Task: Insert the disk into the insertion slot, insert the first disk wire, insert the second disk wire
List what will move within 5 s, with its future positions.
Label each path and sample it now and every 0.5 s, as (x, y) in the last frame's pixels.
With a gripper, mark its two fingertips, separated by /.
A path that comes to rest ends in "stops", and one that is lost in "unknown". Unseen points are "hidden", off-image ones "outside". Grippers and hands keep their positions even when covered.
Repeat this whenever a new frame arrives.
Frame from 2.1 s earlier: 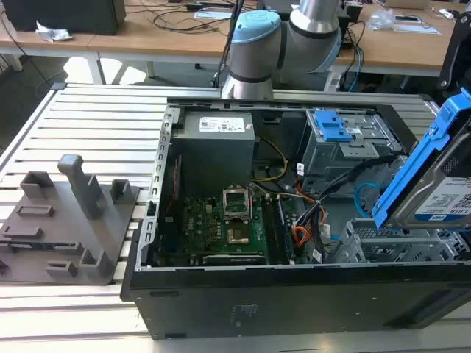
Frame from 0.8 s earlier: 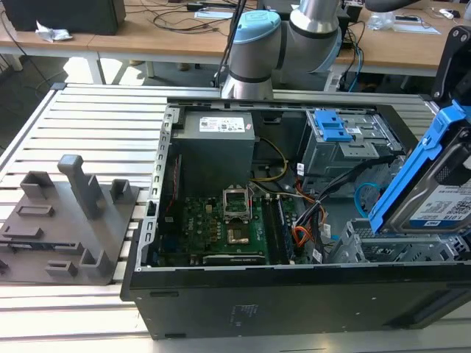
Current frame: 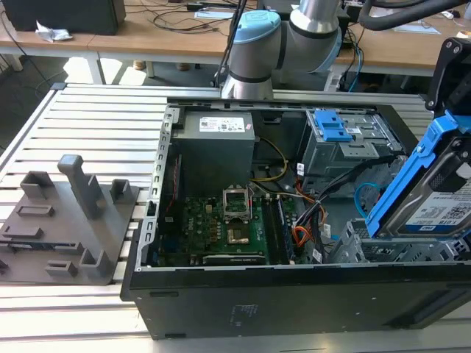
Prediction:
hard disk in blue caddy: (447, 180) (445, 181) (443, 182) (441, 183) (439, 183) (437, 182) (434, 183) (431, 185) (425, 190) (422, 194) (417, 201)
gripper: (427, 161)/(442, 182) (425, 164)/(440, 185) (423, 167)/(438, 188) (421, 170)/(435, 191) (417, 164)/(431, 184) (414, 163)/(427, 182) (411, 165)/(424, 184) (409, 167)/(421, 185) (404, 172)/(416, 190) (401, 176)/(413, 194) (397, 183)/(408, 201)

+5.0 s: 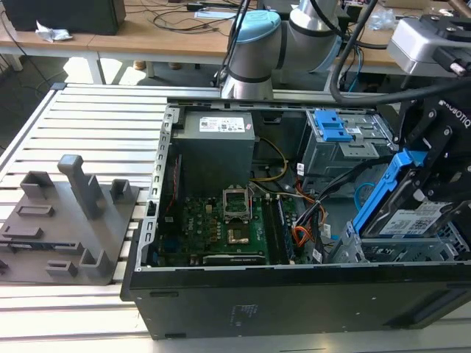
hard disk in blue caddy: (417, 201) (414, 205) (409, 212) (400, 223) (391, 235) (382, 246) stops
gripper: (397, 183)/(408, 201) (394, 188)/(404, 206) (392, 190)/(403, 208) (392, 191)/(402, 209) (392, 190)/(402, 209) (391, 188)/(404, 211) (394, 195)/(399, 205) (397, 200)/(397, 200) stops

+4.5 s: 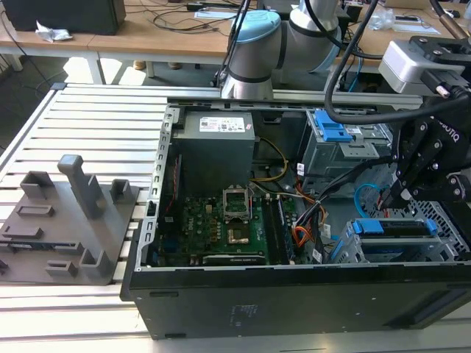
gripper: (397, 200)/(397, 200) (397, 200)/(397, 200) (407, 199)/(407, 199) (419, 196)/(419, 197) (428, 189)/(429, 190) (422, 182)/(422, 182) (415, 182)/(415, 183) (406, 179)/(406, 180) (406, 180)/(406, 180) (403, 177)/(408, 184) (401, 180)/(405, 188)

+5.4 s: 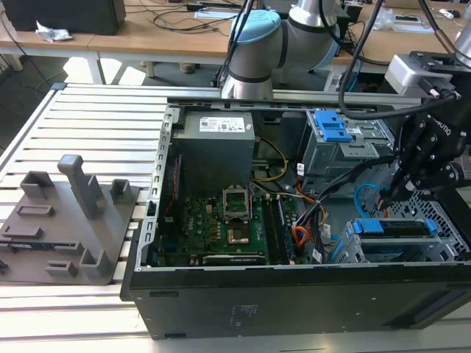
multicoloured power wire with black connector: (389, 201) (390, 201) (390, 201) (391, 204) (393, 206) (394, 209) (395, 211) (396, 213) stops
gripper: (399, 184)/(403, 192) (398, 188)/(403, 196) (401, 189)/(406, 197) (402, 191)/(405, 196) (402, 191)/(405, 196) (410, 204)/(413, 209) (412, 206)/(415, 211) (412, 209)/(415, 214) (413, 211)/(416, 216) stops

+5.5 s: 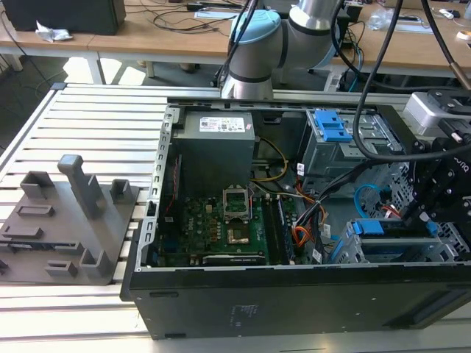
gripper: (414, 215)/(417, 219) (414, 211)/(420, 220) (422, 198)/(428, 207) (433, 191)/(433, 192) (427, 191)/(427, 192) (421, 192)/(421, 192) (421, 192)/(421, 192) (421, 192)/(421, 192) (417, 186)/(425, 198) (414, 182)/(425, 198) (400, 173)/(410, 187)

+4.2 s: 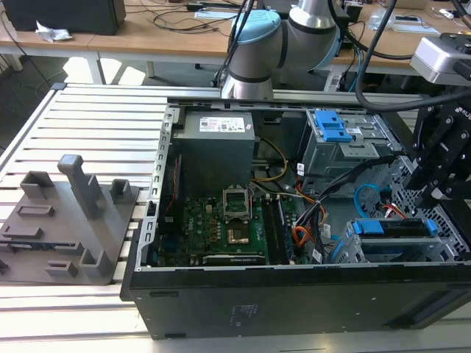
blue SATA data cable: (366, 197) (366, 197) (366, 197) (366, 197) (366, 197) (367, 197) (367, 197) (367, 197) (369, 201) (371, 204) (372, 206)
gripper: (416, 184)/(427, 200) (410, 176)/(420, 191) (393, 175)/(403, 190) (386, 180)/(396, 194) (381, 183)/(391, 197) (382, 186)/(392, 200) (384, 190)/(389, 196) (386, 191)/(388, 194) (389, 198)/(392, 202) (392, 207)/(395, 211) (395, 210)/(397, 214)

